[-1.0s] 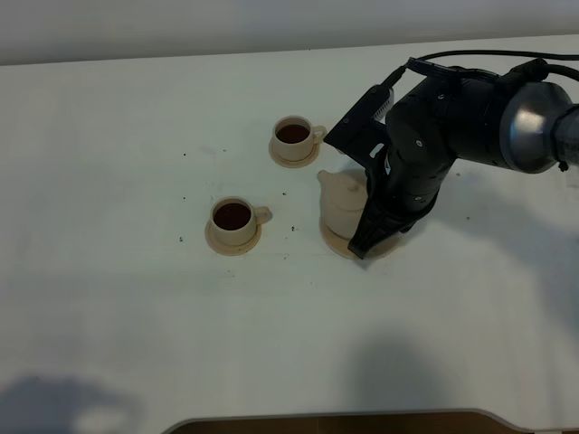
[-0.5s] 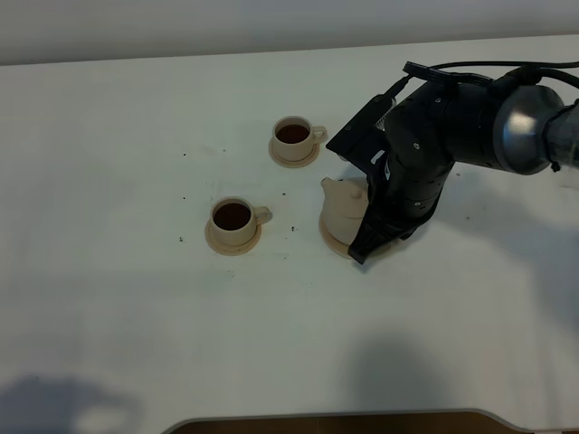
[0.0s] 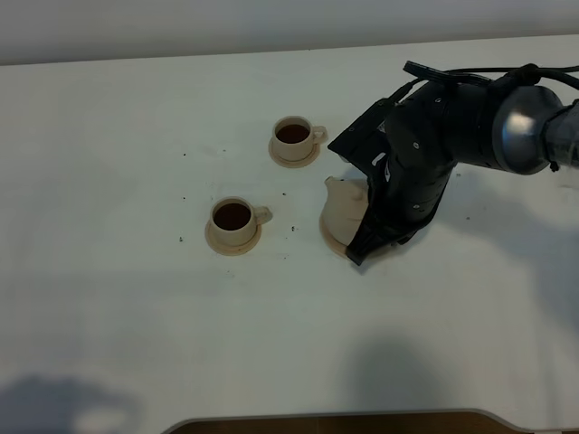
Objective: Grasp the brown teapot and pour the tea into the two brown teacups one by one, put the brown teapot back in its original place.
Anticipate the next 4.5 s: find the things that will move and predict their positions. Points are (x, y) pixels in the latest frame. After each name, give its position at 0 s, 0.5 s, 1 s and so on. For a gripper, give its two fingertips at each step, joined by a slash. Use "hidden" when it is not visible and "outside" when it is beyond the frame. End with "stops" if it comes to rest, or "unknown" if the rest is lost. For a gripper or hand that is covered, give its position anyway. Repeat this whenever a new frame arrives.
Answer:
black robot gripper: (374, 249)/(398, 238) (385, 263)/(422, 258) outside outside outside outside outside outside outside outside

